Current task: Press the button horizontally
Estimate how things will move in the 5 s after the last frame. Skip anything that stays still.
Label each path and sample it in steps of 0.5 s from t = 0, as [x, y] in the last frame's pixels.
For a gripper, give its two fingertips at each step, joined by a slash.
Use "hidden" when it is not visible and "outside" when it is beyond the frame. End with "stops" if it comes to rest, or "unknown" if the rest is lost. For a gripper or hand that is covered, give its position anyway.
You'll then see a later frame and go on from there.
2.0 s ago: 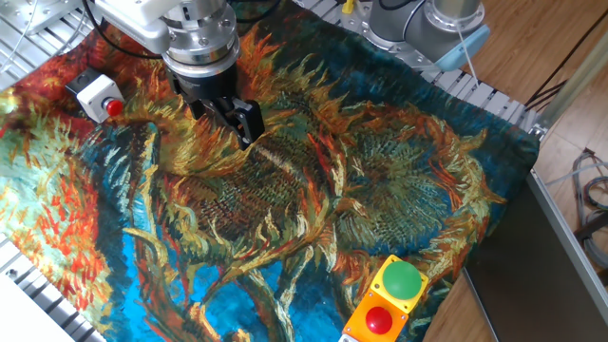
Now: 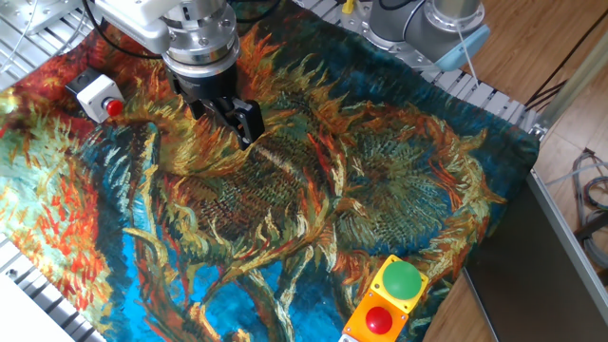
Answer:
gripper: [246, 142]/[205, 115] [246, 142]/[205, 115] [246, 142]/[205, 115] [226, 134]/[226, 134] [216, 155]/[215, 155] [213, 165]/[213, 164] [215, 160]/[215, 160] [210, 147]/[209, 147] [198, 130]/[197, 129] [185, 125]/[184, 125] [178, 113]/[178, 112]

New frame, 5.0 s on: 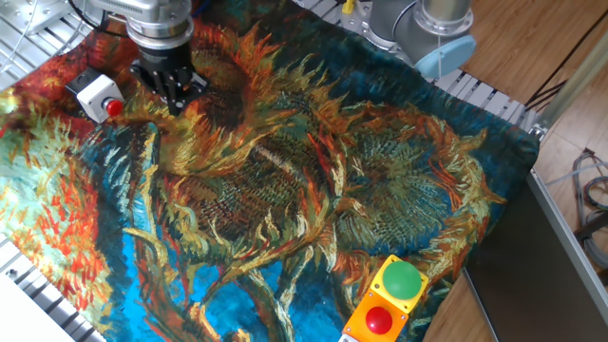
gripper: [179, 112]/[178, 112] [172, 100]/[171, 100] [171, 100]/[171, 100] [164, 116]/[163, 116] [160, 131]/[160, 131] [143, 138]/[142, 138] [142, 142]/[142, 141] [134, 126]/[133, 126] [134, 118]/[133, 118] [128, 120]/[127, 120] [128, 123]/[127, 123]

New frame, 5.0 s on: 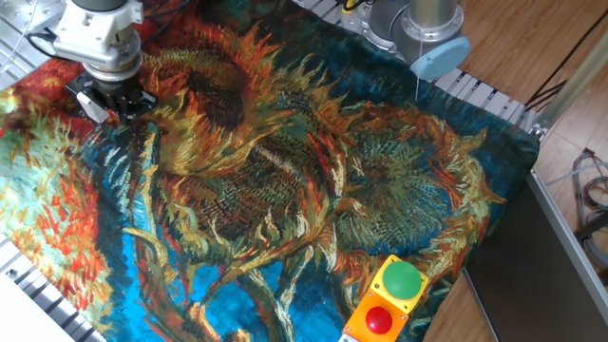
gripper: [128, 123]/[127, 122] [123, 119]/[123, 118] [122, 117]/[121, 117] [124, 117]/[123, 117] [121, 113]/[120, 113] [115, 107]/[114, 107] [112, 105]/[112, 105] [118, 107]/[118, 107] [128, 107]/[128, 107] [121, 96]/[120, 96] [126, 100]/[125, 100]

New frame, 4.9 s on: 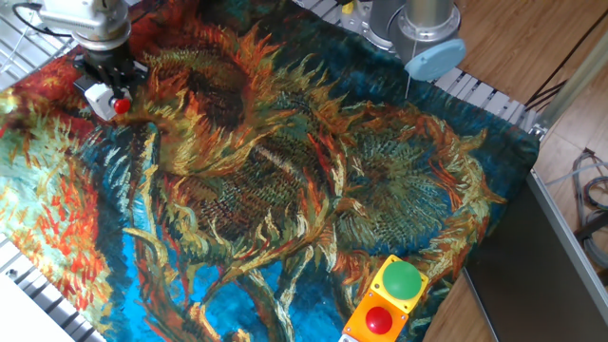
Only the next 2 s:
gripper: [123, 97]/[122, 97] [142, 111]/[141, 111] [150, 114]/[149, 114] [183, 143]/[183, 143] [202, 159]/[201, 158]

